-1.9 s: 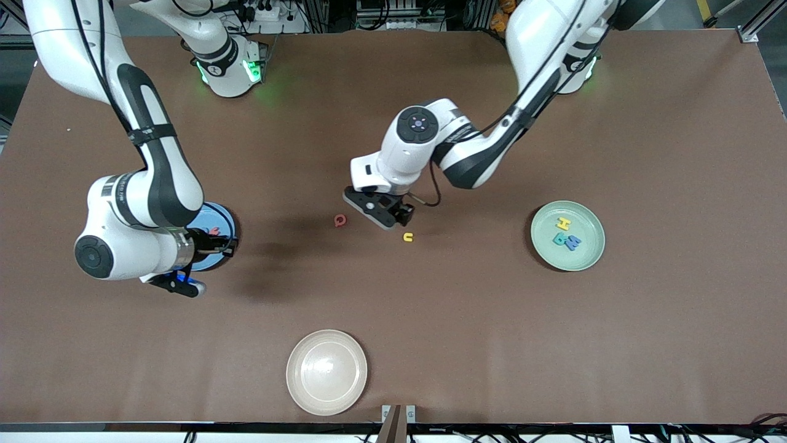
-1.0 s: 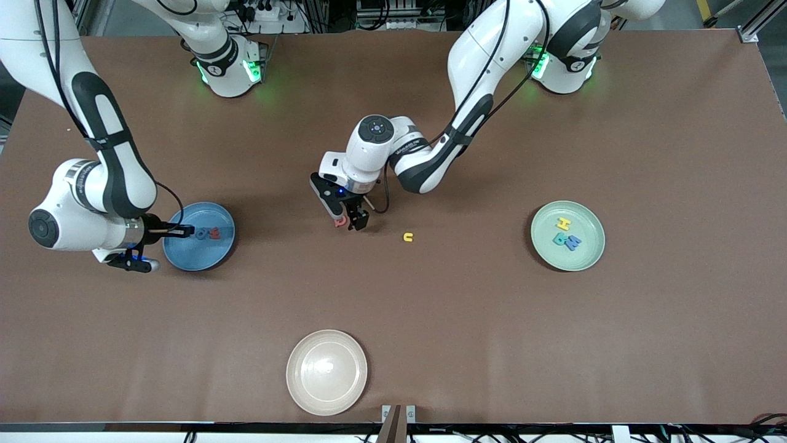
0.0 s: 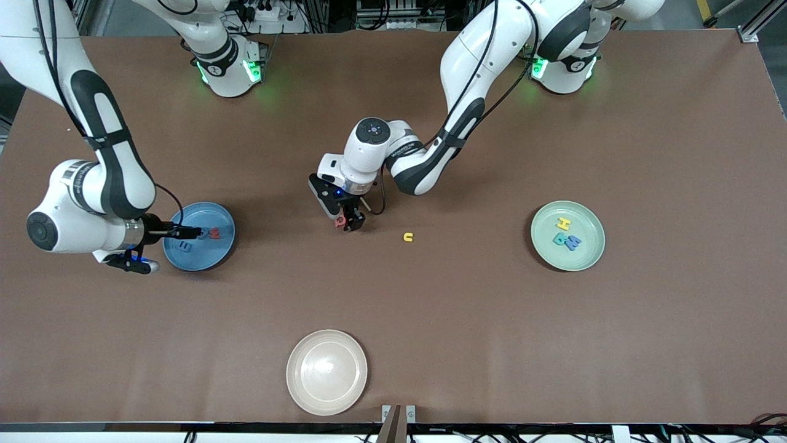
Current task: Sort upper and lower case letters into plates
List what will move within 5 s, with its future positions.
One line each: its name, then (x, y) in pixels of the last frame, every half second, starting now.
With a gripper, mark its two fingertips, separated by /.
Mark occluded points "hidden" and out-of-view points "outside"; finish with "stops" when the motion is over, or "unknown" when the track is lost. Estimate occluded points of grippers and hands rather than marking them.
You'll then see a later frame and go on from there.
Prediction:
robot's left gripper: (331, 208)/(345, 229) (333, 210)/(345, 230) (333, 211)/(343, 228) (333, 216)/(339, 226) (331, 216)/(338, 225) (359, 226)/(369, 234) (474, 244)/(489, 249) (564, 225)/(580, 227) (582, 211)/(596, 213) (589, 210)/(603, 213) (572, 218)/(588, 222)
robot's right gripper: (172, 225)/(198, 231) (174, 229)/(204, 238) (172, 232)/(202, 241) (170, 232)/(200, 241) (170, 232)/(200, 241) (170, 232)/(200, 241) (183, 231)/(214, 241) (206, 231)/(237, 243) (226, 233)/(257, 248) (256, 233)/(286, 249) (293, 224)/(322, 240)

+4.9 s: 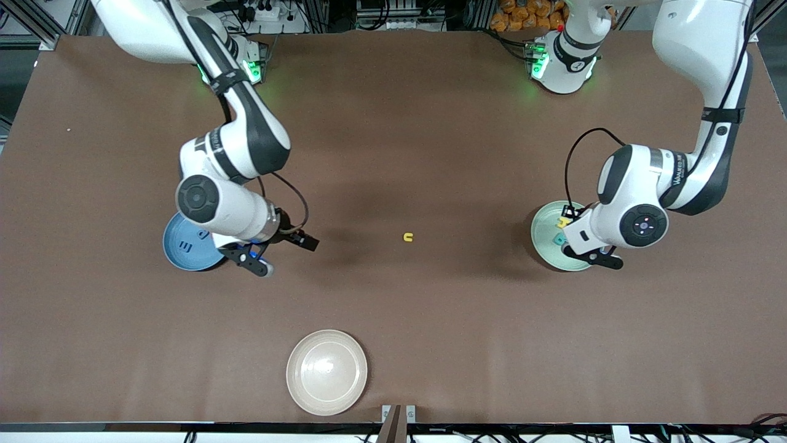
robot's left gripper: (575, 216)/(589, 219) (574, 231)/(613, 240) (595, 225)/(643, 235) (624, 201)/(678, 209) (638, 191)/(690, 198) (667, 176)/(721, 179) (675, 171)/(729, 174) (679, 170)/(734, 172) (679, 170)/(733, 172) (667, 169)/(721, 173) (658, 170)/(711, 175)
robot's right gripper: (284, 227)/(313, 243) (338, 217)/(365, 235) (376, 220)/(400, 242) (389, 228)/(408, 252) (397, 223)/(416, 246) (403, 221)/(419, 240) (401, 225)/(416, 242) (402, 226)/(416, 242) (403, 228)/(415, 242) (406, 231)/(412, 239) (402, 233)/(409, 241)

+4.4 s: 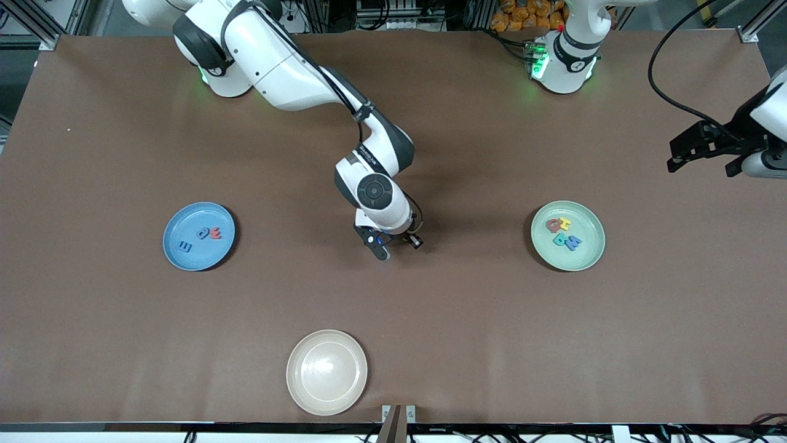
robot's left gripper: (671, 169)/(725, 172) (658, 170)/(711, 175) (655, 169)/(708, 175) (657, 166)/(710, 171) (660, 165)/(713, 169) (661, 164)/(715, 168) (661, 162)/(715, 166) (665, 162)/(719, 166) stops
robot's right gripper: (406, 231)/(412, 239) (404, 233)/(410, 240) (391, 237)/(398, 244) (346, 242)/(354, 250) (265, 237)/(274, 243) (218, 222)/(226, 227) (193, 224)/(201, 228) (183, 221)/(196, 227) (152, 213)/(180, 226) (116, 213)/(148, 226) (70, 204)/(108, 216)

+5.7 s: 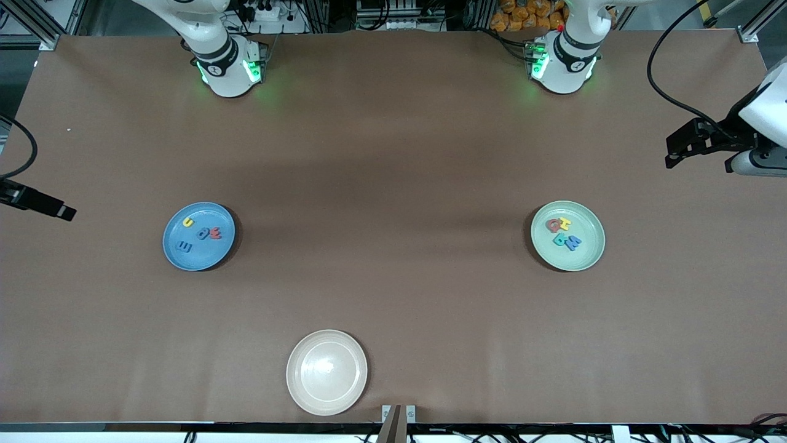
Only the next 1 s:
robot's right gripper: (32, 203)/(73, 216) (9, 180)/(52, 192) (27, 179)/(71, 189)

